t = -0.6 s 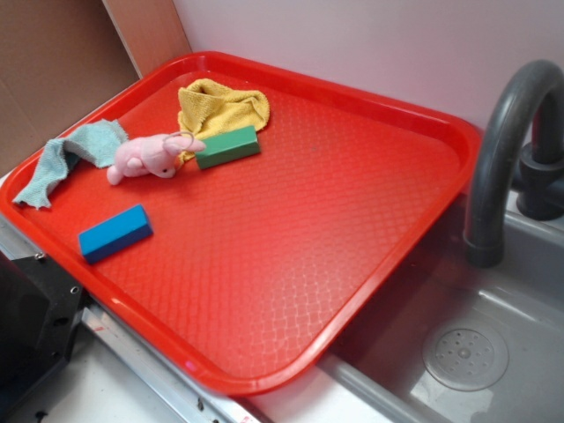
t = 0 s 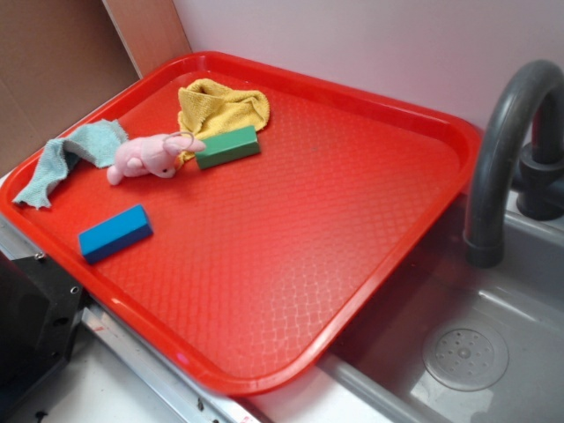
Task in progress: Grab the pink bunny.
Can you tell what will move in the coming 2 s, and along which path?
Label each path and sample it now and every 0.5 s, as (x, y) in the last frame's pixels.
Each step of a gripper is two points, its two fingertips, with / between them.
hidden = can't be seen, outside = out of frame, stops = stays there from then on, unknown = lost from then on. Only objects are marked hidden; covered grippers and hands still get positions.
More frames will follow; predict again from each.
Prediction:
robot's right gripper: outside (31, 37)/(37, 72) (114, 69)/(101, 108) (149, 123)/(137, 164) (158, 155)/(149, 194)

